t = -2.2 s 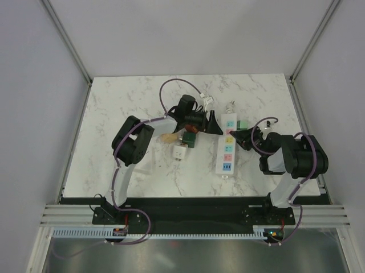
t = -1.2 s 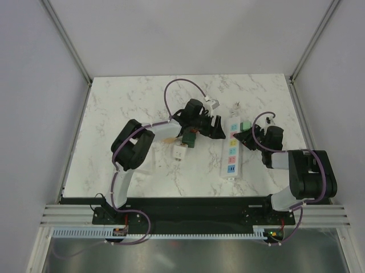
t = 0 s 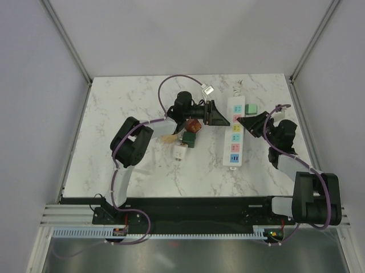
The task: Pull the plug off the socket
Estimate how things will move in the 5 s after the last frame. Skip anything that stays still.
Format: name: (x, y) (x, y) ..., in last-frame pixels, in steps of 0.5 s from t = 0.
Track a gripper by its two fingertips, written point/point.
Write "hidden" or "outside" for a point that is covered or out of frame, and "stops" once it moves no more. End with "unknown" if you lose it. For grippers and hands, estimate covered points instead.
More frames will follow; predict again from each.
white power strip: (234, 131) (231, 126) (228, 125) (223, 124) (220, 127) (220, 130) (221, 132) (221, 134) (222, 136) (224, 132) (224, 129)
light green plug: (251, 109) (249, 103) (245, 102) (241, 103) (238, 108) (239, 113) (239, 116) (240, 118) (243, 121) (245, 117) (247, 116)
robot's left gripper: (226, 123)/(230, 124) (229, 125)/(229, 125) (229, 128)/(229, 127) (224, 129)/(224, 128) (221, 129)/(221, 128) (221, 133)/(222, 131) (222, 135)/(223, 133) (222, 136)/(223, 134) (223, 137)/(224, 135) (226, 134)/(226, 133) (225, 130)/(225, 128)
robot's right gripper: (239, 119)/(241, 121) (238, 112)/(240, 114) (231, 111)/(232, 112) (230, 116)/(234, 119) (240, 121)/(246, 127) (239, 114)/(243, 119) (236, 114)/(238, 118) (237, 116)/(238, 118) (240, 119)/(241, 121) (245, 115)/(247, 117) (243, 112)/(244, 114)

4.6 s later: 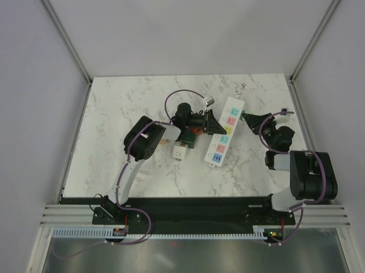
white power strip: (225, 131) (224, 128) (224, 125) (230, 134) (233, 138) (232, 139) stops
light green plug: (246, 117) (248, 115) (250, 114) (262, 108) (263, 111) (256, 120) (251, 123) (240, 126) (214, 132) (205, 139) (205, 139)
robot's left gripper: (226, 133)/(226, 132) (225, 129)/(225, 127) (227, 126)/(227, 123) (230, 129)/(230, 127) (234, 139)/(237, 138) (231, 137)/(238, 137) (222, 131)/(234, 133) (206, 122)/(220, 126) (179, 115)/(194, 117) (176, 114)/(191, 115) (176, 113)/(191, 115)
robot's right gripper: (244, 115)/(246, 116) (243, 111)/(244, 112) (249, 112)/(249, 114) (263, 109)/(263, 111) (260, 114)/(262, 116) (254, 118)/(256, 121) (251, 121)/(253, 123) (238, 124)/(241, 126) (207, 133)/(211, 133) (201, 138)/(207, 137) (202, 134)/(216, 133)

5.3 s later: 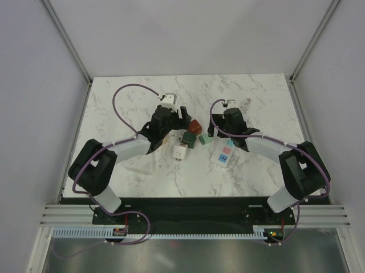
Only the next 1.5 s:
robot's left gripper: (175, 116)/(190, 117) (166, 132)/(181, 133) (155, 155)/(163, 157) (159, 159)/(164, 158)
robot's right gripper: (209, 130)/(226, 130) (211, 141)/(228, 142) (222, 156)/(235, 159) (225, 155)/(234, 160)

